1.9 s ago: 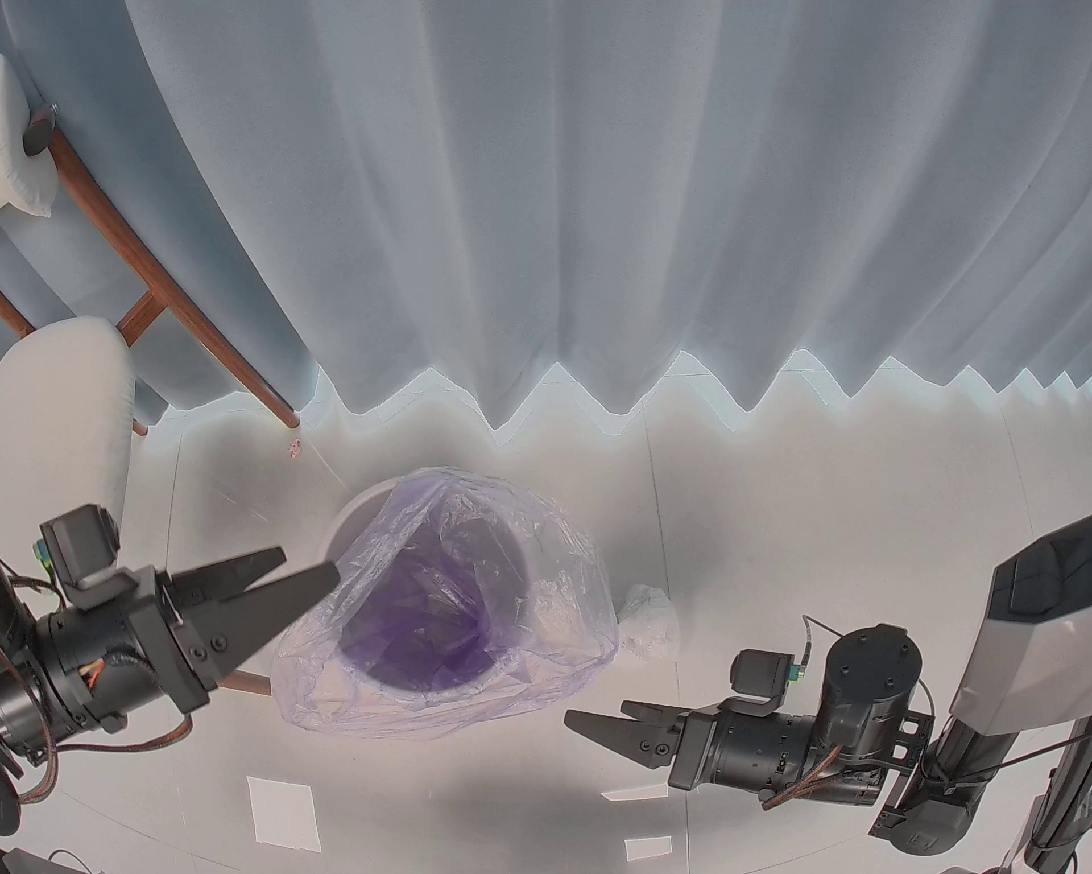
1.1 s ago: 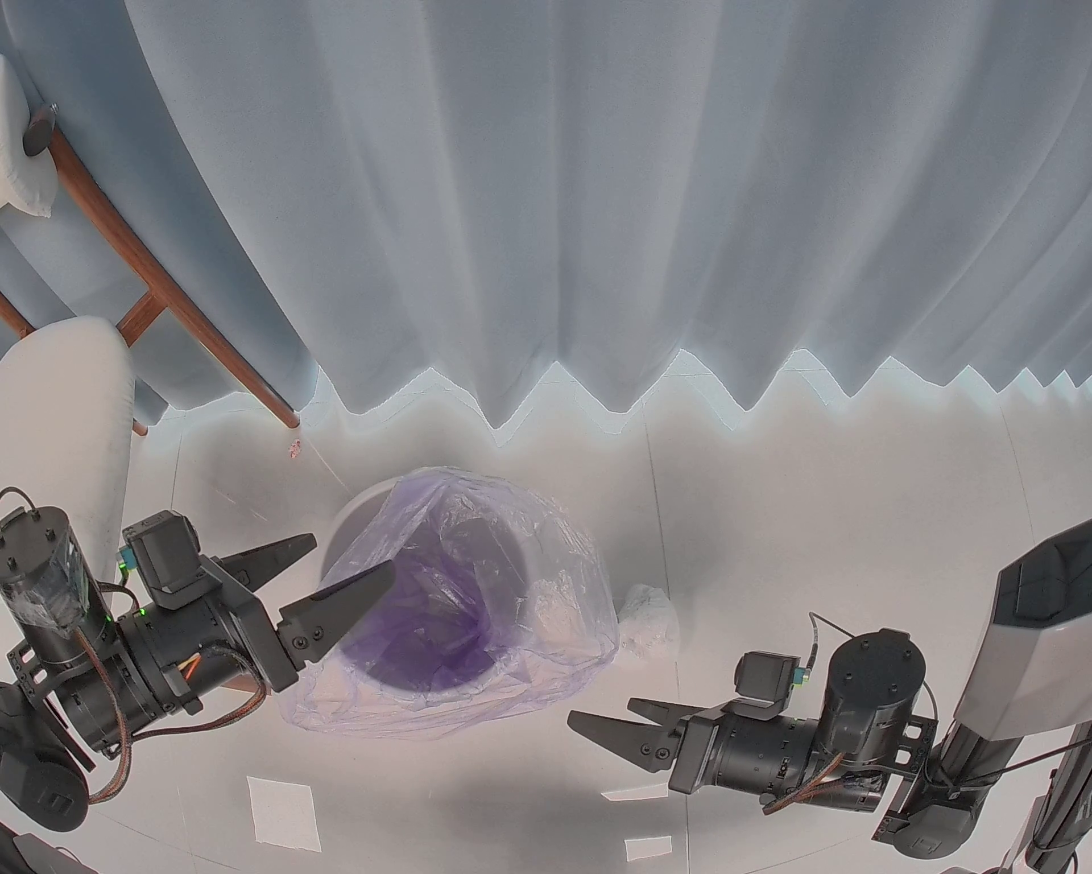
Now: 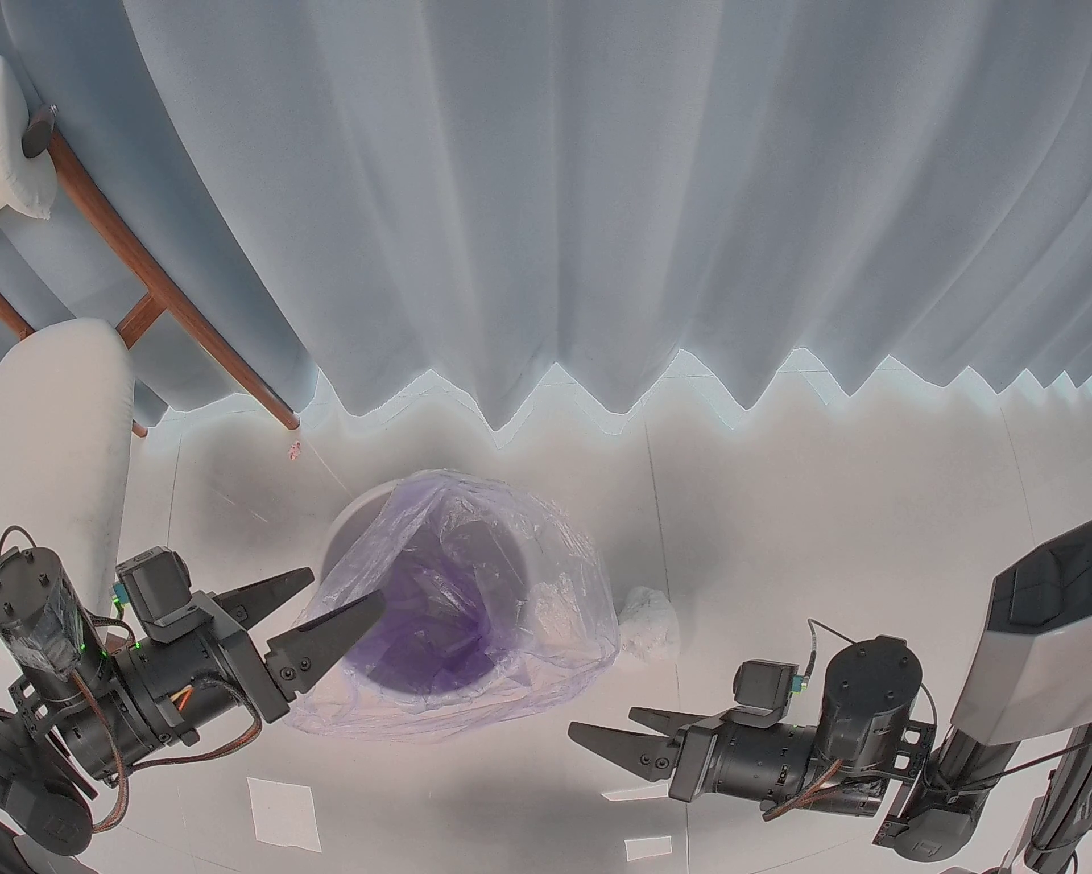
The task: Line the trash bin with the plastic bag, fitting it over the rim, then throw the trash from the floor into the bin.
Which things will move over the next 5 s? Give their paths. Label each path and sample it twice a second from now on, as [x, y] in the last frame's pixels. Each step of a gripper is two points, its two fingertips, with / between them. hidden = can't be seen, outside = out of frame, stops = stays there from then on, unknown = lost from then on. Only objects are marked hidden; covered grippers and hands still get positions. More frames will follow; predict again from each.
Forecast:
purple plastic bag: [444, 613] [447, 683] [449, 703] [449, 703] [449, 703] [449, 703] [449, 703] [449, 703] [445, 702] [444, 693] [443, 687]
crumpled white tissue: [638, 628] [640, 678] [642, 691] stops
robot's left gripper: [310, 575]/[377, 600] [308, 568]/[376, 593] [286, 538]/[371, 563] [261, 545]/[336, 567] [264, 539]/[330, 569] [300, 577]/[384, 665] [307, 597]/[387, 690] [290, 633]/[358, 721] [333, 661]/[337, 665] [354, 628]/[357, 629] [338, 598]/[341, 598]
robot's right gripper: [578, 733]/[637, 719] [578, 734]/[637, 720] [578, 737]/[638, 721] [581, 743]/[642, 723] [578, 752]/[643, 726] [583, 753]/[647, 726] [583, 755]/[648, 727] [580, 761]/[645, 733] [578, 764]/[643, 736] [577, 762]/[642, 735] [583, 665]/[654, 620]

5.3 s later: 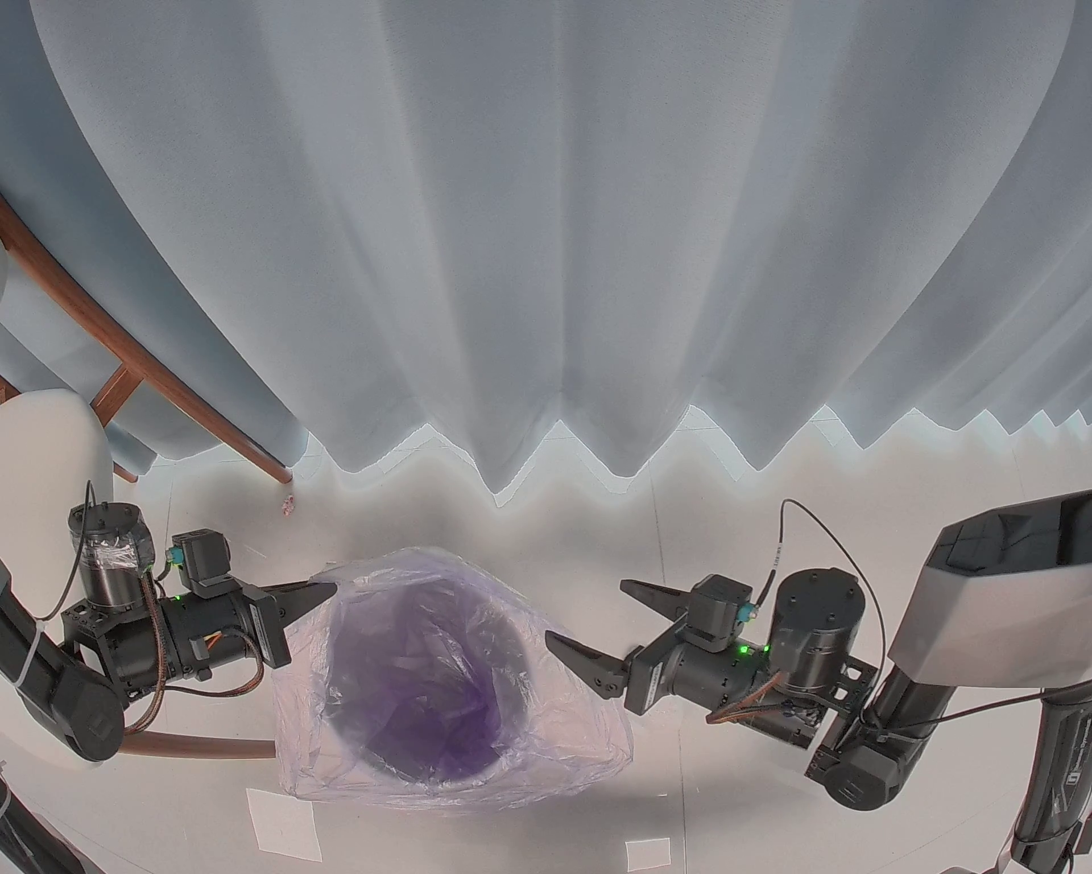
purple plastic bag: [442, 685] [440, 687] [440, 689] [443, 680] [445, 674] [446, 669] [447, 666] [444, 666] [441, 663] [437, 659] [432, 664]
robot's left gripper: [330, 585]/[332, 586] [327, 592]/[330, 593] [328, 598]/[331, 599] [329, 599]/[331, 600] [319, 577]/[322, 578] [317, 577]/[319, 577] [315, 574]/[317, 574] [312, 578]/[315, 578] [311, 578]/[313, 578] [305, 567]/[307, 567] [311, 578]/[313, 577]
robot's right gripper: [552, 639]/[624, 592] [523, 650]/[596, 601] [529, 650]/[576, 622] [554, 593]/[557, 593] [562, 562]/[565, 562] [556, 559]/[559, 559] [544, 541]/[547, 542] [543, 542]/[546, 542] [540, 543]/[543, 543] [526, 525]/[529, 525] [515, 543]/[518, 543]

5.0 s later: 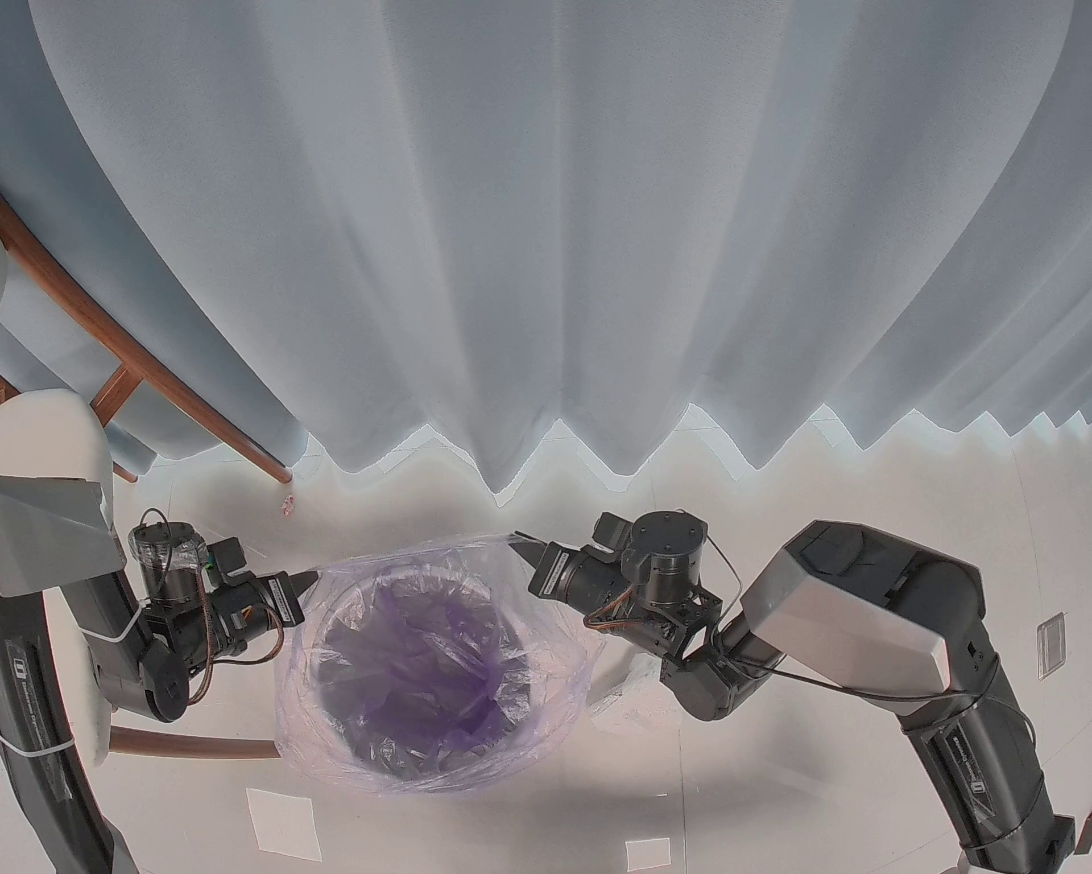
purple plastic bag: [432, 664] [433, 663] [434, 663] [440, 661] [444, 661] [444, 632] [444, 585] [444, 563] [444, 556] [442, 559] [435, 562]
crumpled white tissue: [642, 691] [642, 691] [642, 691] [642, 691] [642, 691] [641, 671] [639, 637] [638, 621] stops
robot's left gripper: [311, 578]/[313, 577] [316, 594]/[318, 593] [296, 605]/[347, 596] [292, 572]/[342, 559] [295, 557]/[339, 554] [282, 628]/[326, 626] [278, 644]/[322, 642] [260, 660]/[304, 652] [282, 674]/[327, 659] [316, 643]/[328, 638] [315, 684]/[318, 683]
robot's right gripper: [515, 543]/[518, 543] [521, 559]/[524, 560] [509, 559]/[540, 567] [513, 544]/[561, 563] [532, 553]/[579, 567] [557, 658]/[614, 644] [554, 667]/[615, 653] [539, 631]/[598, 629] [532, 626]/[592, 627] [532, 611]/[591, 615] [535, 608]/[594, 611]

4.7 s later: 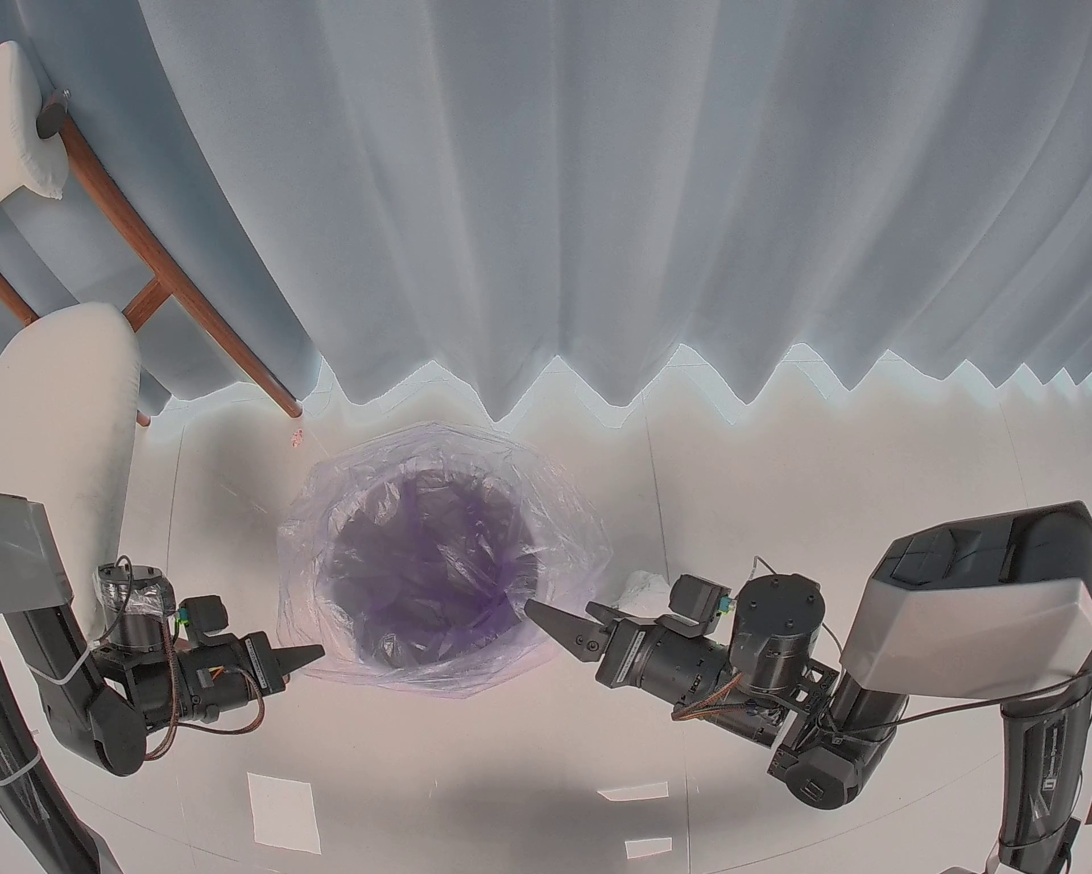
robot's left gripper: [317, 654]/[319, 652] [312, 673]/[315, 673] [329, 708]/[331, 708] [326, 705]/[329, 705] [322, 688]/[325, 688] [318, 679]/[321, 679] [321, 693]/[324, 694] [327, 708]/[330, 708] [335, 718]/[338, 718] [339, 698]/[341, 699] [336, 692]/[339, 692]
robot's right gripper: [533, 609]/[593, 613] [536, 609]/[595, 612] [497, 628]/[548, 650] [431, 646]/[490, 672] [414, 637]/[474, 665] [452, 667]/[456, 668] [467, 715]/[470, 716] [505, 707]/[509, 707] [497, 704]/[535, 701] [434, 673]/[503, 674] [472, 672]/[476, 672]

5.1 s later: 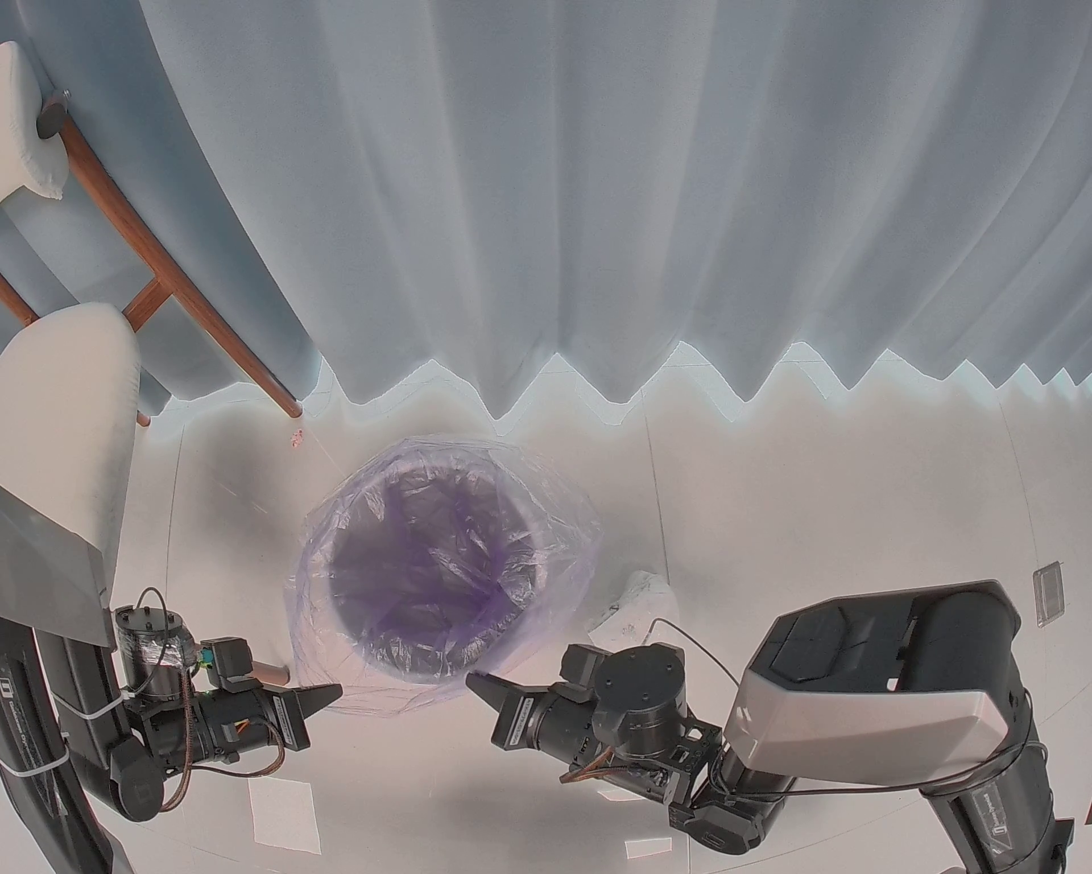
purple plastic bag: [437, 575] [436, 578] [435, 580] [435, 580] [435, 580] [432, 580] [415, 580] [351, 575] [338, 565] [341, 548] [341, 546]
crumpled white tissue: [636, 618] [636, 618] [636, 618] [636, 618] [636, 618] [634, 618] [621, 616] [563, 619] [551, 611] [550, 596] [549, 594]
robot's left gripper: [335, 692]/[338, 692] [335, 715]/[338, 715] [335, 713]/[338, 712] [317, 728]/[374, 728] [295, 669]/[360, 676] [249, 500]/[297, 501] [181, 391]/[206, 385] [159, 376]/[178, 370] [170, 397]/[182, 400] stops
robot's right gripper: [475, 683]/[479, 683] [492, 707]/[496, 706] [502, 679]/[513, 678] [478, 706]/[547, 698] [506, 769]/[571, 743] [597, 609]/[653, 621] [609, 549]/[674, 563] [578, 583]/[644, 581] [548, 571]/[614, 570] [530, 563]/[595, 563] [534, 575]/[592, 575]

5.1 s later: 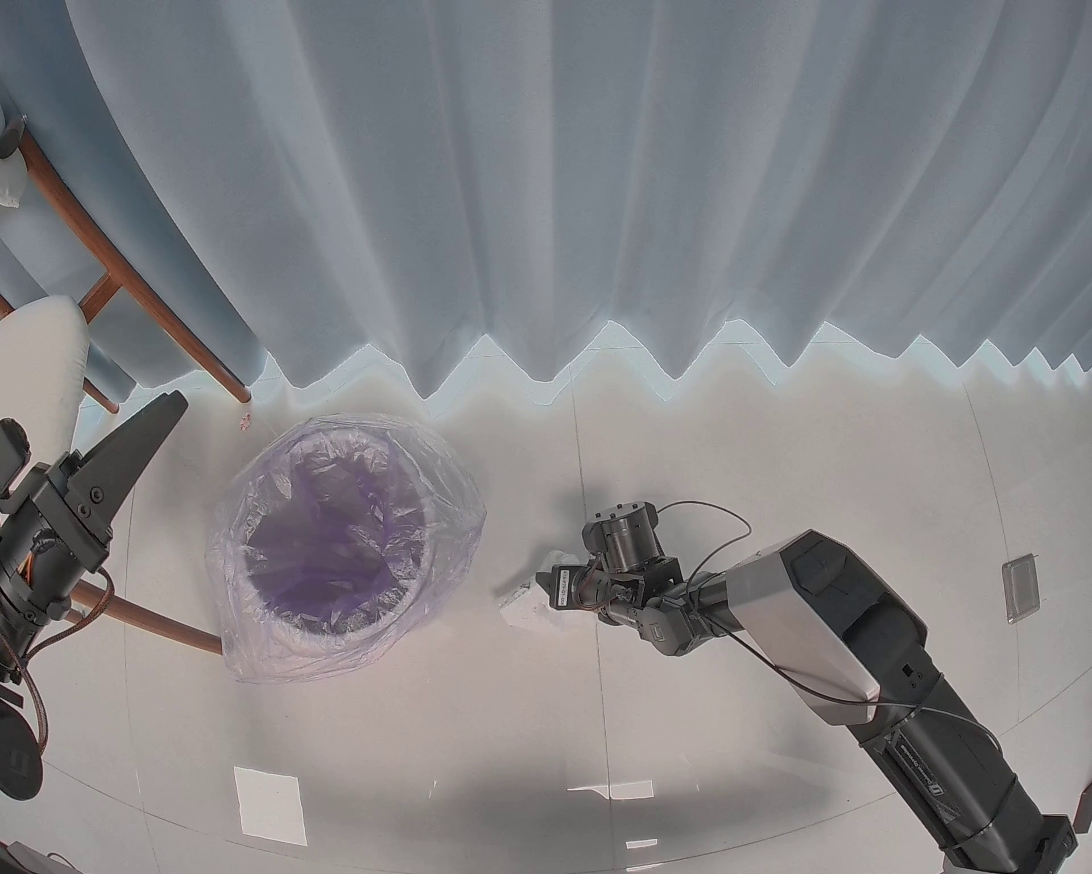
purple plastic bag: [341, 546] [341, 546] [340, 567] [353, 607] [406, 623] [460, 631] [471, 635] stops
crumpled white tissue: [549, 594] [545, 571] [547, 546] [517, 547] [453, 576] [446, 591] [467, 614] [490, 623] stops
robot's left gripper: [164, 400]/[176, 402] [162, 398]/[174, 401] [149, 401]/[162, 401] [150, 407]/[160, 413] [154, 420]/[159, 438] [161, 414]/[159, 441] [159, 412]/[155, 441] [158, 412]/[154, 441] [168, 432]/[153, 485] [91, 477]/[33, 604] [95, 722]/outside
robot's right gripper: [546, 580]/[584, 581] [569, 587]/[576, 587] [573, 528]/[580, 530] [568, 509]/[577, 509] [468, 580]/[478, 577] [481, 588]/[490, 584] [479, 610]/[498, 603] [457, 593]/[543, 562] [778, 453]/[852, 449] [1009, 490]/[1063, 480] [1027, 682]/[1083, 647]

